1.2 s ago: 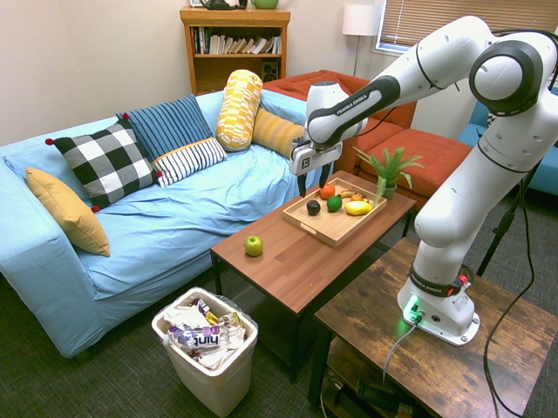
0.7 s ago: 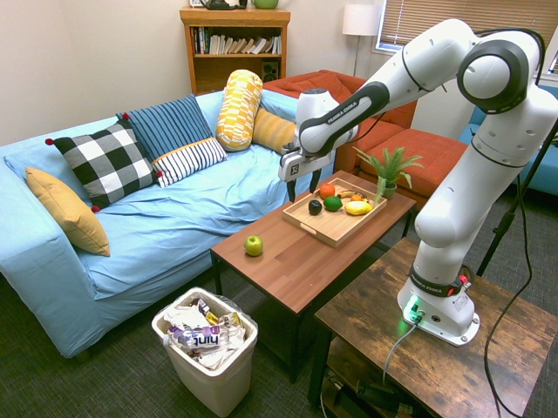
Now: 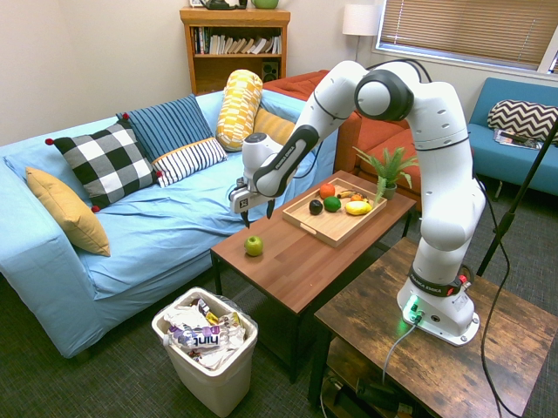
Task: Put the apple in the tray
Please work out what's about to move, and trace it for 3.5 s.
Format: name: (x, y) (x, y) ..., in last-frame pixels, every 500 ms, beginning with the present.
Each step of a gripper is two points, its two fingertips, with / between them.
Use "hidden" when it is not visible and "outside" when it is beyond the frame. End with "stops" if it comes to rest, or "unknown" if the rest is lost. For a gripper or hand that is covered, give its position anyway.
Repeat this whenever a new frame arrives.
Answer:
green apple: (254, 246) (254, 246) (254, 246) (265, 234) (283, 214) (301, 194) (325, 202) (333, 214)
robot gripper: (248, 228)/(269, 219) (244, 243)/(264, 233) (245, 252)/(265, 243) (256, 242)/(276, 234) (274, 221)/(293, 214) (292, 200)/(311, 195) (316, 207)/(335, 204) (325, 220)/(342, 215)

